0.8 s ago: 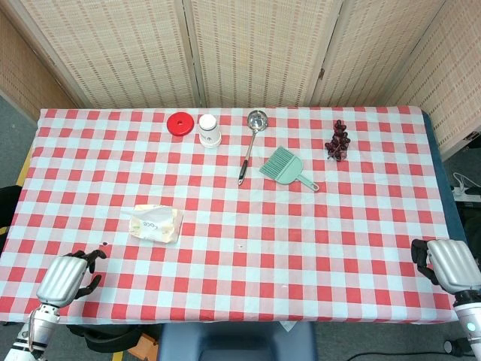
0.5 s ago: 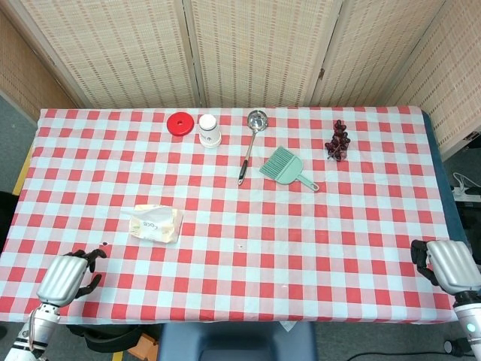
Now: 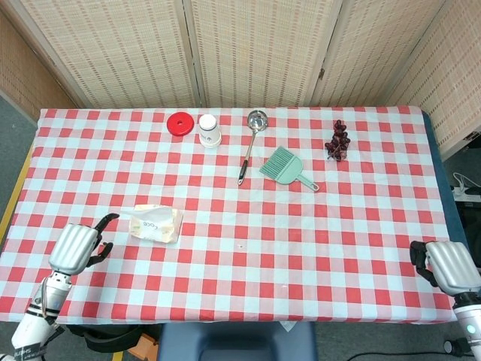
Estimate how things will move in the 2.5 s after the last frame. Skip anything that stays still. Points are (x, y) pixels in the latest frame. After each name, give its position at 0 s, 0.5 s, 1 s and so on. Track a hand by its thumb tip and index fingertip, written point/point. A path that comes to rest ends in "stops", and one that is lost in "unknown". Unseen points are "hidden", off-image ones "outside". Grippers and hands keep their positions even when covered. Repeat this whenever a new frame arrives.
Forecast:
white tissue sheet: (152, 215) (152, 215) (151, 214) (149, 206) (152, 194) (174, 171)
left robot hand: (110, 244)/(118, 216) (130, 224)/(138, 198) (134, 216)/(136, 199) (133, 197)/(133, 187) (144, 175)/(145, 165) (164, 158)/(166, 149)
right robot hand: (418, 270)/(414, 262) (418, 270)/(414, 262) (416, 271)/(412, 264) (414, 272)/(410, 265) (411, 275)/(407, 268) (411, 276)/(407, 269)

